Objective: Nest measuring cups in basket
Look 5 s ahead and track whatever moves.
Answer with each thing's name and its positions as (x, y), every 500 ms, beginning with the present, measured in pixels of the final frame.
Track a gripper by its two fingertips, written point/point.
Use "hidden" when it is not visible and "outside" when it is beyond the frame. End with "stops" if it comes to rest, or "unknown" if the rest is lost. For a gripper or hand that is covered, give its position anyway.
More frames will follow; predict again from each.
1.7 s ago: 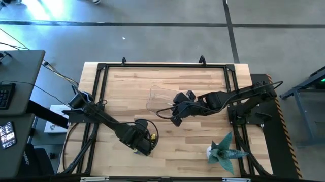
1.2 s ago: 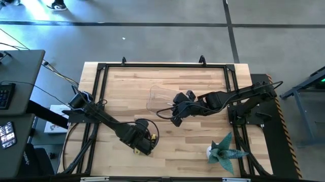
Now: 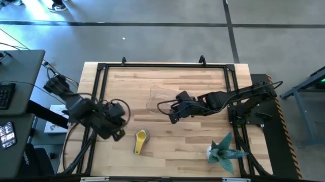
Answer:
robot's left gripper: (126, 122)/(127, 123) (120, 117)/(121, 119) (122, 113)/(123, 115) (124, 108)/(125, 109) (125, 105)/(126, 106) (126, 106)/(127, 106) (127, 111)/(129, 112) (129, 116)/(130, 117) (132, 123)/(133, 124) (131, 132)/(133, 133) (132, 141)/(137, 143)
robot's right gripper: (170, 111)/(173, 109) (175, 108)/(177, 106) (187, 94)/(188, 91) (203, 98)/(203, 95) (209, 106)/(209, 102) (206, 108)/(205, 105) stops

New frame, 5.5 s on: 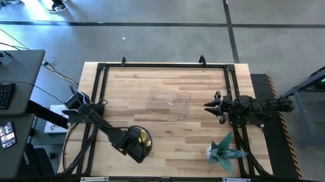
nested colorful measuring cups: (141, 140) (141, 140) (141, 140) (142, 140) (143, 139) (144, 139) (144, 138) (145, 138) (149, 133) (153, 127) (161, 110)
robot's left gripper: (133, 145)/(141, 147) (133, 144)/(142, 148) (134, 144)/(143, 148) (136, 143)/(143, 147) (136, 144)/(141, 146) (136, 143)/(140, 146) (136, 143)/(140, 146) (138, 140)/(142, 144) (140, 136)/(144, 139) (142, 127)/(145, 132) (149, 110)/(150, 115)

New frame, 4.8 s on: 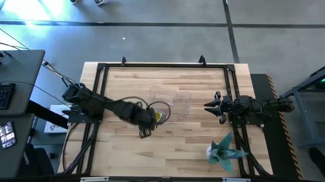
nested colorful measuring cups: (157, 117) (166, 99) (167, 101) stops
robot's left gripper: (146, 118)/(147, 123) (157, 97)/(157, 102) (163, 95)/(162, 100) (164, 98)/(163, 103) (162, 98)/(161, 105) (157, 94)/(158, 103) (144, 102)/(143, 112) (132, 106)/(129, 116) (131, 102)/(130, 112) stops

